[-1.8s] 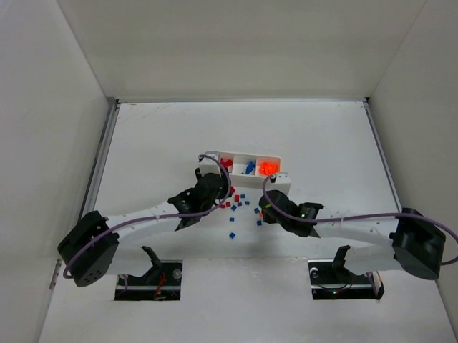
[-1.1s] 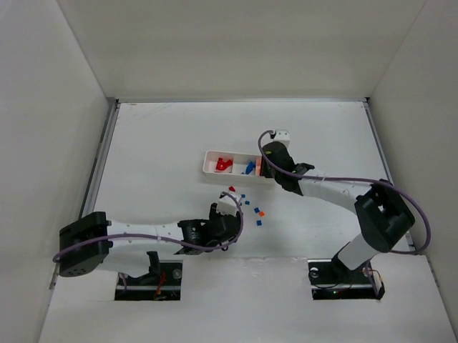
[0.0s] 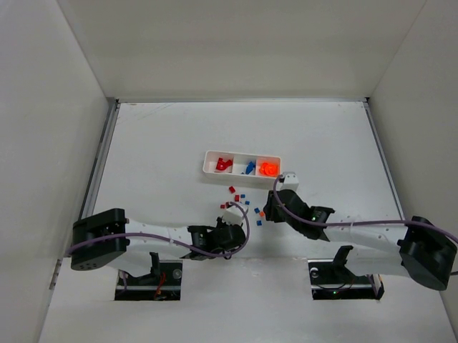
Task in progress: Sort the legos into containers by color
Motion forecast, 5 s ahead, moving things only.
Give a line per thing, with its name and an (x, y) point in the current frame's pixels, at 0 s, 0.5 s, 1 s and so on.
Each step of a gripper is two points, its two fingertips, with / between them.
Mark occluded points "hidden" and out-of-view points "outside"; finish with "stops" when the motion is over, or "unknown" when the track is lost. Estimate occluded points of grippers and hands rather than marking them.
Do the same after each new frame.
small blue lego: (259, 223) (259, 223) hidden hidden hidden hidden hidden (239, 171) (239, 171) hidden hidden
robot's left gripper: (232, 235)/(236, 237) (233, 194)/(237, 195) (239, 164)/(243, 164) (231, 163)/(243, 163) (216, 185)/(227, 186) (218, 207)/(228, 208) (223, 219)/(233, 222) (230, 219)/(237, 221) (232, 217)/(237, 218) (236, 190)/(241, 190) (239, 163)/(247, 162)
robot's right gripper: (264, 209)/(271, 208) (258, 216)/(267, 215) (256, 222)/(265, 220) (254, 222)/(259, 221) (254, 213)/(256, 212) (245, 167)/(247, 167) (238, 163)/(248, 162) (245, 180)/(254, 179) (257, 192)/(266, 192) (264, 206)/(269, 206) (262, 214)/(268, 213)

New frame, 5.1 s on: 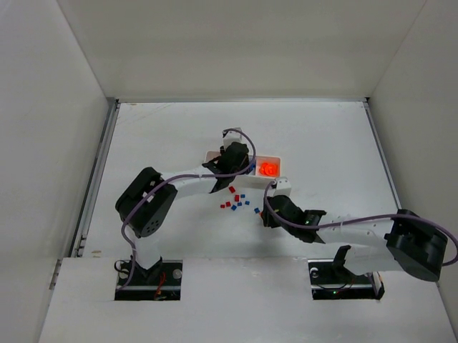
small orange lego: (261, 214) hidden hidden hidden hidden hidden hidden hidden (266, 165) stops
robot's left gripper: (237, 163)/(247, 163) (227, 173)/(237, 173) (215, 173)/(224, 172) (211, 181)/(221, 180) (217, 199)/(227, 199) (218, 204)/(227, 205) (217, 205)/(225, 206) (219, 204)/(224, 204) (216, 172)/(220, 171) (215, 164)/(224, 163) (199, 165)/(225, 162)
robot's right gripper: (261, 214)/(267, 213) (257, 213)/(264, 212) (256, 215)/(260, 214) (258, 212)/(259, 212) (267, 168)/(269, 168) (263, 161)/(271, 162) (259, 177)/(267, 176) (260, 183)/(268, 183) (253, 196)/(260, 195) (253, 207)/(262, 206) (255, 212)/(262, 211)

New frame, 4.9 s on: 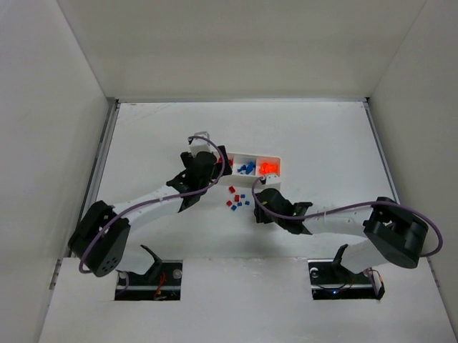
small red lego: (229, 203) (229, 203) hidden hidden hidden hidden hidden hidden hidden (219, 165) (219, 165)
robot's left gripper: (202, 164)/(227, 160) (197, 174)/(223, 172) (205, 192)/(231, 195) (223, 201)/(231, 202) (221, 204)/(230, 206) (226, 201)/(232, 202) (224, 191)/(229, 192) (216, 162)/(220, 161) (214, 163)/(223, 162) (212, 187)/(222, 187) (215, 199)/(226, 198)
robot's right gripper: (255, 212)/(262, 211) (255, 210)/(258, 210) (255, 190)/(258, 190) (248, 168)/(254, 167) (246, 168)/(254, 167) (246, 173)/(254, 171) (249, 176)/(255, 175) (246, 198)/(252, 197) (247, 205)/(253, 204) (244, 203)/(249, 201) (247, 200)/(251, 200)

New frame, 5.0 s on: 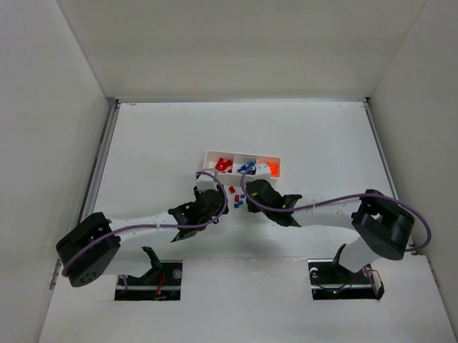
red lego brick: (237, 198) (237, 198) hidden hidden hidden hidden (225, 168) stops
robot's left gripper: (215, 199)/(226, 199) (221, 200)/(232, 201) (229, 197)/(239, 198) (235, 196)/(241, 196) (236, 178)/(240, 178) (216, 165)/(220, 164) (210, 169)/(220, 168) (212, 196)/(222, 196) (219, 211)/(231, 213) (226, 210)/(238, 211) (233, 207)/(243, 208)
robot's right gripper: (247, 199)/(250, 199) (246, 171)/(250, 170) (245, 169)/(253, 168) (252, 184)/(260, 183) (256, 195)/(264, 194) (250, 202)/(257, 201) (241, 201)/(249, 199) (239, 196)/(245, 195) (241, 192)/(243, 192) (244, 168)/(248, 168) (242, 165)/(252, 164)

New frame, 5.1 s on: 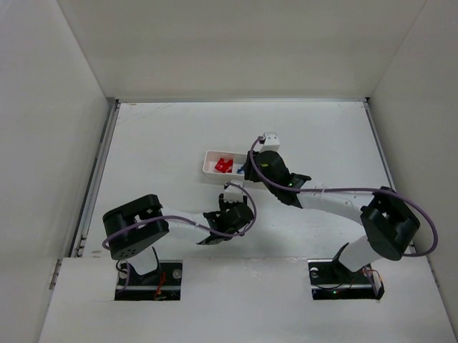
small blue lego: hidden hidden hidden (242, 203) (242, 203) hidden hidden hidden hidden (250, 164) (250, 164)
robot's left gripper: (234, 206)/(243, 207) (236, 204)/(240, 204) (232, 184)/(236, 184) (235, 164)/(245, 165) (217, 165)/(227, 164) (198, 176)/(206, 174) (198, 194)/(207, 192) (209, 204)/(220, 203) (220, 198)/(230, 198) (227, 191)/(238, 190) (230, 187)/(236, 187)
robot's right gripper: (244, 166)/(254, 165) (253, 181)/(263, 181) (262, 192)/(271, 192) (255, 204)/(264, 203) (245, 207)/(253, 206) (239, 205)/(245, 204) (241, 201)/(243, 201) (246, 164)/(249, 164) (246, 162)/(252, 162) (253, 176)/(259, 175) (256, 173)/(261, 173)

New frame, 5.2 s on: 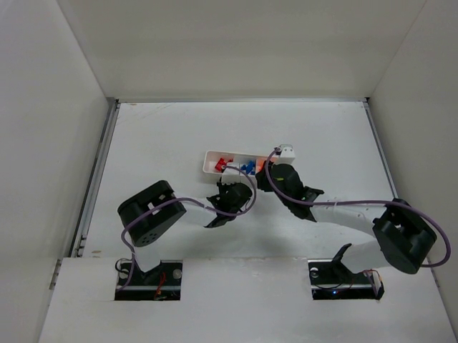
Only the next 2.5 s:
robot's left gripper: (231, 188)/(236, 188) (225, 178)/(229, 178) (215, 159)/(224, 158) (196, 155)/(222, 151) (164, 182)/(186, 168) (157, 198)/(177, 183)
robot's right gripper: (257, 174)/(263, 174) (264, 171)/(271, 172) (264, 170)/(271, 171) (264, 170)/(272, 171) (268, 169)/(282, 171) (282, 164)/(297, 169)

